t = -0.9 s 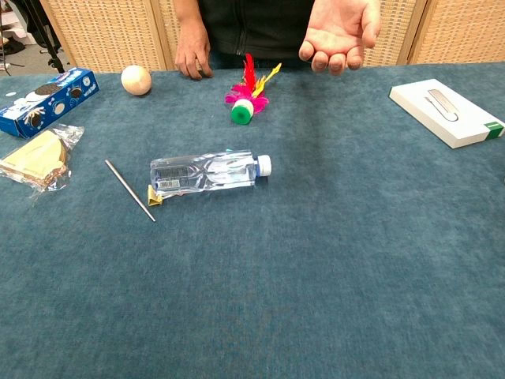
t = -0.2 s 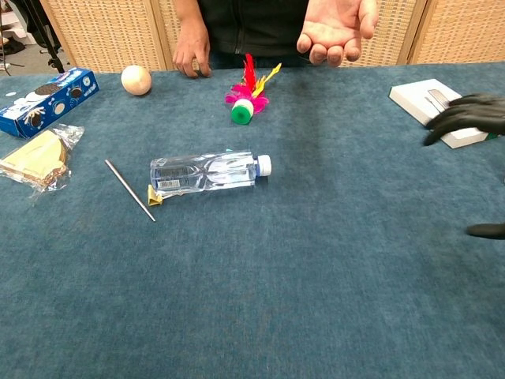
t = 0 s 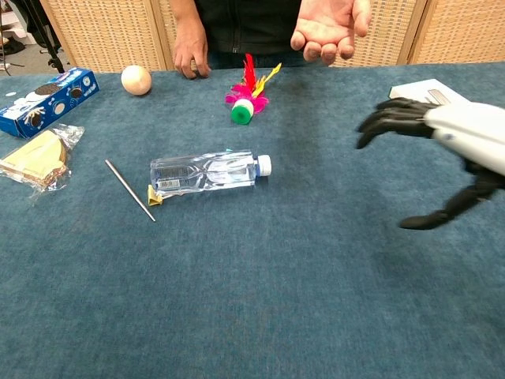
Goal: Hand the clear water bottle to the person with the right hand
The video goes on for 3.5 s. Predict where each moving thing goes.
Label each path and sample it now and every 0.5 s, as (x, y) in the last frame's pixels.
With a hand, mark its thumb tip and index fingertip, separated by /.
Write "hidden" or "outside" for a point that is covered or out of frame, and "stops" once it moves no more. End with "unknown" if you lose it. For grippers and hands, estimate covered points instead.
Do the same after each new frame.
clear water bottle: (209, 172) (209, 172) (209, 172) (217, 171) (250, 125) (292, 33) (325, 3) (364, 5)
five-fingered robot hand: (400, 224)/(357, 147) (282, 198)/(249, 139) (247, 190)/(229, 152) (244, 172)/(225, 133) (267, 107)/(247, 73) (301, 0)/(284, 0) outside outside
human hand on the right: (361, 33)/(346, 56) (382, 37)/(365, 59) (392, 32)/(375, 54) (391, 41)/(374, 63) (388, 49)/(372, 69) (382, 52)/(367, 73) (379, 52)/(366, 65) (401, 43)/(389, 28)

